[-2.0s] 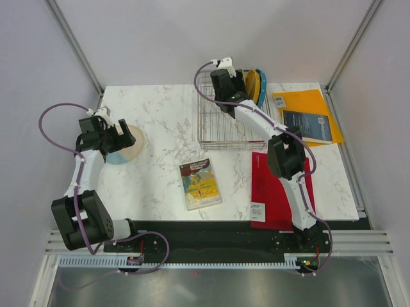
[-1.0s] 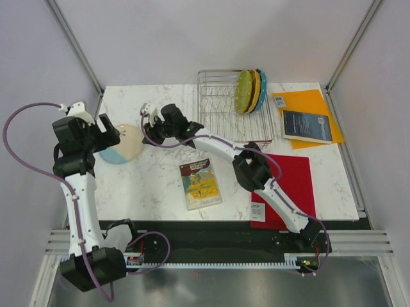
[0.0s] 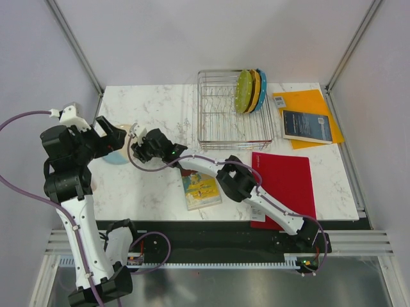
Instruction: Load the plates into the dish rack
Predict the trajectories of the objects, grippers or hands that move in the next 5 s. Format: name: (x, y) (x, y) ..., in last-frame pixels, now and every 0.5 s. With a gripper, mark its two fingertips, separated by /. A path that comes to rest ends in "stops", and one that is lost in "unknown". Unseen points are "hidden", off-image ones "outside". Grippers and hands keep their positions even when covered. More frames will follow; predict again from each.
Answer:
cream and blue plate with leaf motif: (122, 144) (136, 147) (145, 150) (145, 150) (145, 150) (145, 150) (146, 150) (149, 152) (148, 150) (147, 153) (148, 163)
robot's left gripper: (103, 138)/(124, 131) (105, 157)/(125, 147) (112, 159)/(129, 150) (119, 162)/(131, 154) (120, 164)/(130, 156) (121, 163)/(129, 157) (124, 158)/(124, 158) (124, 156)/(124, 156) (123, 150)/(123, 150) (123, 155)/(123, 155) (123, 169)/(123, 169)
robot's right gripper: (134, 156)/(139, 150) (151, 156)/(155, 150) (161, 155)/(167, 148) (157, 126)/(164, 120) (157, 141)/(164, 138) (156, 142)/(163, 138) (158, 140)/(165, 135) (163, 136)/(170, 132) (154, 140)/(161, 136) (154, 141)/(161, 137) (159, 144)/(166, 140)

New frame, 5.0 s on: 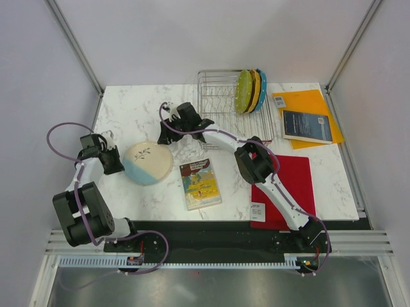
cream and blue plate with leaf motif: (148, 163) (147, 164) (139, 162) (142, 164) (148, 153) (177, 116) (212, 72) (235, 68) (241, 71) (240, 75) (240, 78)
robot's left gripper: (123, 168)/(123, 168) (122, 167)/(122, 167) (118, 165)/(118, 165) (115, 160)/(120, 158) (104, 153)/(120, 147) (87, 121)/(106, 114) (104, 130)/(119, 123) (111, 132)/(126, 126) (113, 135)/(128, 129) (114, 136)/(129, 130) (117, 138)/(132, 132)
robot's right gripper: (159, 143)/(165, 139) (159, 153)/(163, 150) (153, 146)/(154, 146) (156, 146)/(156, 146) (157, 135)/(157, 135) (190, 101)/(190, 101) (230, 58)/(230, 58) (252, 55)/(252, 55) (257, 54)/(257, 54) (246, 63)/(246, 63) (248, 61)/(248, 61)

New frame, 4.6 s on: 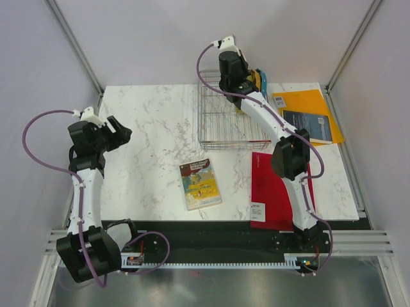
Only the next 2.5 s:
cream and blue plate with leaf motif: (240, 76) (240, 78) (240, 81) (238, 89) (238, 89) hidden
robot's left gripper: (115, 137)/(130, 130) (117, 138)/(132, 132) (120, 139)/(134, 133) (120, 139)/(134, 133) (119, 138)/(135, 132) (129, 130)/(148, 131)
robot's right gripper: (246, 63)/(246, 63) (248, 61)/(248, 61) (248, 64)/(248, 64) (239, 76)/(242, 75) (214, 73)/(230, 62) (234, 85)/(256, 76)

